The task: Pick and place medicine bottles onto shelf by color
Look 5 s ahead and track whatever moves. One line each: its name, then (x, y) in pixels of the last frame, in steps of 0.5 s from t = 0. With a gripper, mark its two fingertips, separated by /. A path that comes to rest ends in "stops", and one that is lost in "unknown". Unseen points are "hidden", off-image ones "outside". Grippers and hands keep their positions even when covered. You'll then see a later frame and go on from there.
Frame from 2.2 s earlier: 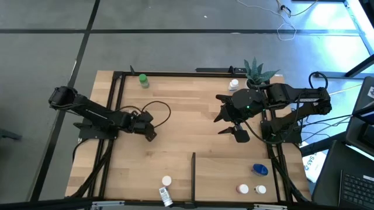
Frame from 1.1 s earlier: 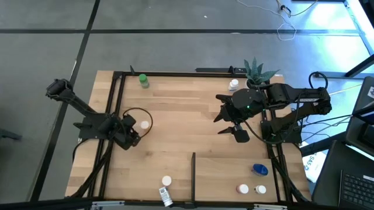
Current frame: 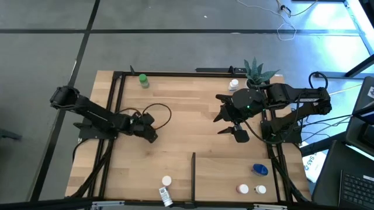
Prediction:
robot's left gripper: (151, 122)/(156, 129) (156, 119)/(160, 127) (141, 120)/(147, 128) (140, 123)/(145, 130) (144, 122)/(150, 129) (152, 120)/(157, 128) (152, 118)/(156, 126) (152, 116)/(155, 125) (147, 115)/(149, 126) (139, 114)/(142, 124) (133, 117)/(137, 126)
robot's right gripper: (218, 133)/(214, 122) (217, 133)/(214, 122) (217, 133)/(213, 122) (217, 133)/(213, 122) (217, 133)/(213, 122) (217, 133)/(213, 122) (217, 133)/(213, 122) (217, 133)/(213, 122) (217, 133)/(213, 122) (209, 129)/(207, 118) (181, 121)/(180, 110)

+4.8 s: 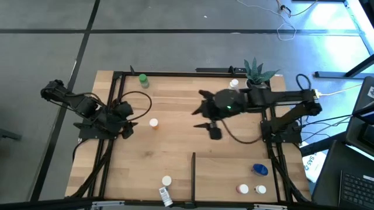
orange pill bottle with white cap: (154, 124) (154, 124) (154, 124) (154, 124) (154, 124) (160, 122) stops
robot's left gripper: (135, 115)/(138, 124) (132, 120)/(136, 128) (134, 123)/(138, 131) (140, 123)/(145, 130) (144, 121)/(150, 126) (152, 119)/(158, 125) (147, 116)/(153, 123) (146, 115)/(151, 122) (146, 116)/(151, 124) (147, 120)/(148, 130) (147, 120)/(148, 130)
robot's right gripper: (193, 125)/(192, 114) (167, 124)/(166, 114) (161, 124)/(161, 115) (161, 122)/(160, 113) (161, 122)/(161, 113) (161, 122)/(161, 113) (166, 120)/(165, 111) stops

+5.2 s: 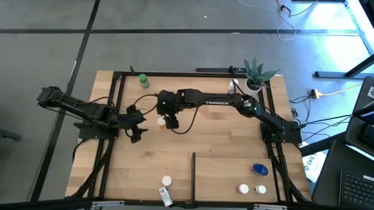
orange pill bottle with white cap: (162, 122) (162, 122) (162, 122) (162, 122) (162, 122) (162, 122) (163, 122) (166, 122) (170, 123) (176, 124) (192, 120)
robot's left gripper: (147, 121)/(148, 130) (147, 121)/(148, 130) (147, 121)/(149, 130) (147, 121)/(149, 130) (147, 121)/(149, 130) (147, 121)/(149, 130) (147, 121)/(149, 130) (147, 121)/(149, 130) (147, 121)/(149, 130) (147, 121)/(149, 130) (155, 122)/(155, 132)
robot's right gripper: (164, 119)/(163, 110) (162, 120)/(161, 108) (162, 126)/(160, 115) (162, 126)/(160, 115) (161, 126)/(160, 115) (162, 127)/(161, 117) (162, 126)/(161, 118) (163, 126)/(162, 119) (170, 129)/(169, 121) (174, 128)/(174, 120) (192, 124)/(194, 114)

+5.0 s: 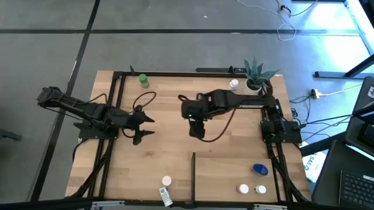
orange pill bottle with white cap: (192, 120) hidden hidden (227, 132) (234, 149) (240, 162) (241, 164) stops
robot's right gripper: (192, 124)/(194, 114) (201, 126)/(204, 117) (215, 122)/(219, 113) (225, 136)/(230, 129) (228, 156)/(233, 149) (237, 170)/(241, 163) stops

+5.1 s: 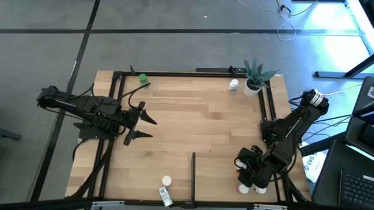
robot's left gripper: (157, 125)/(153, 136) (157, 125)/(153, 136) (157, 125)/(153, 136) (157, 125)/(153, 136) (157, 125)/(153, 136) (157, 125)/(153, 136) (157, 125)/(153, 136) (157, 127)/(153, 138) (150, 138)/(145, 149) (152, 148)/(148, 159) (159, 162)/(155, 173)
robot's right gripper: (237, 171)/(241, 163) (238, 170)/(242, 162) (238, 171)/(242, 162) (239, 173)/(244, 163) (240, 164)/(245, 155) (224, 143)/(229, 132) (204, 129)/(207, 118) (204, 127)/(207, 116) (204, 129)/(207, 118) (205, 130)/(208, 119) (207, 132)/(208, 120)

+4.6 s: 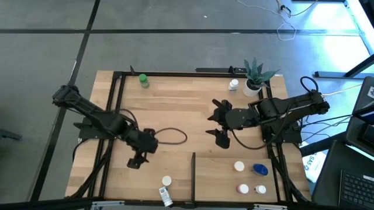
robot's left gripper: (153, 152)/(149, 162) (159, 165)/(154, 175) (162, 175)/(156, 185) (166, 170)/(164, 182) (165, 175)/(162, 187) (168, 176)/(165, 187) (170, 172)/(168, 184) (170, 171)/(169, 182) stops

